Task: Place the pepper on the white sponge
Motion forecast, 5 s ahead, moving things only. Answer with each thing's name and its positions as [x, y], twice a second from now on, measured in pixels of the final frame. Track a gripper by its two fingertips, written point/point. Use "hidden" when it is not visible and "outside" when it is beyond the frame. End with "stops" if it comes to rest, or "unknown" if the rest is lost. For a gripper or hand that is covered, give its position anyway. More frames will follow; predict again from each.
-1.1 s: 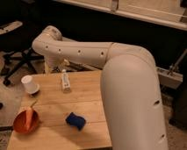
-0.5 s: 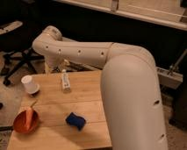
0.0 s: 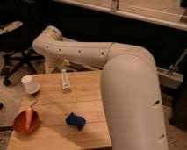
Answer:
robot's right gripper: [66, 65]/[47, 75] [66, 65]/[47, 75] [66, 65]/[47, 75] [54, 77]/[32, 85] [45, 91]/[21, 100] [32, 103]/[5, 111] [34, 109]/[7, 116] [37, 112]/[12, 116] [37, 110]/[13, 114] [32, 112]/[19, 114] [34, 112]/[21, 115]

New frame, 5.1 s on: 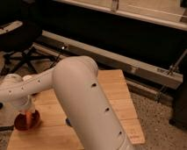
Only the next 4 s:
orange pepper: [29, 117] [36, 113] [44, 110] [52, 107] [62, 113] [66, 119] [69, 120] [72, 120] [75, 121]
robot's right gripper: [34, 112]/[21, 115] [32, 108]/[19, 111] [42, 102]/[29, 104] [57, 101]/[44, 101] [67, 107]/[55, 107] [71, 112]/[59, 112] [72, 118]/[60, 118] [77, 117]/[65, 117] [82, 115]/[66, 114]

